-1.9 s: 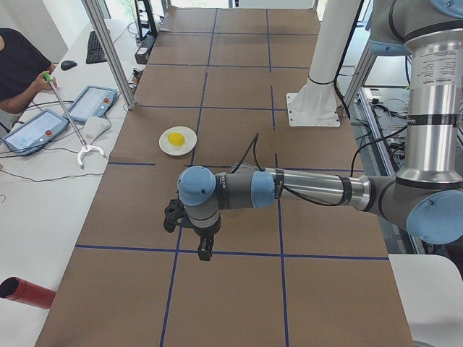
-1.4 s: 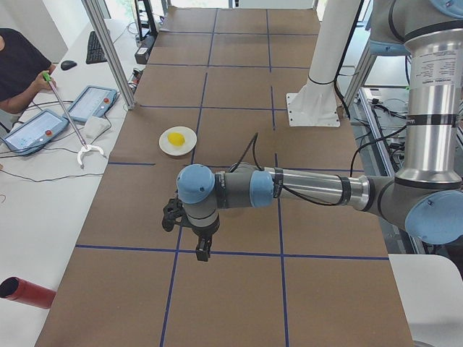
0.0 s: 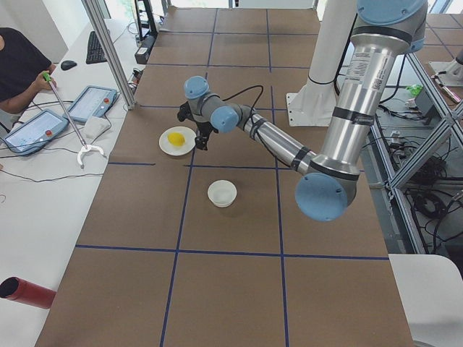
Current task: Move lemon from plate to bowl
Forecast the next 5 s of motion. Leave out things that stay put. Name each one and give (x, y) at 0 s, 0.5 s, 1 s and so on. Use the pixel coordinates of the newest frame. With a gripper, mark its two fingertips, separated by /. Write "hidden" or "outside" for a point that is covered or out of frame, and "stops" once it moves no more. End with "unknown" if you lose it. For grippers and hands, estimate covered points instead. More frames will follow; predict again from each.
yellow lemon: (176, 139) (176, 139) (176, 139) (176, 139) (176, 139) (176, 139) (191, 151) (208, 165) (216, 177) (223, 188) (225, 193)
robot's left gripper: (205, 150)/(216, 134) (197, 131)/(209, 119) (177, 140)/(188, 130) (171, 142)/(180, 131) (170, 146)/(180, 135) (173, 146)/(180, 137) (176, 142)/(183, 133) (202, 169)/(210, 159) (217, 188)/(225, 178) (219, 195)/(226, 184) (218, 201)/(228, 186)

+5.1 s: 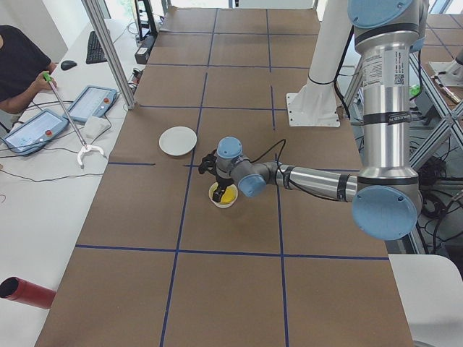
robot's left gripper: (218, 201)/(228, 185) (212, 226)/(223, 208) (197, 260)/(206, 235) (204, 255)/(208, 228) (212, 256)/(214, 229) (210, 253)/(212, 226) (208, 251)/(210, 224) (208, 251)/(211, 224) (210, 256)/(214, 229) (211, 258)/(215, 231) (214, 259)/(217, 232)

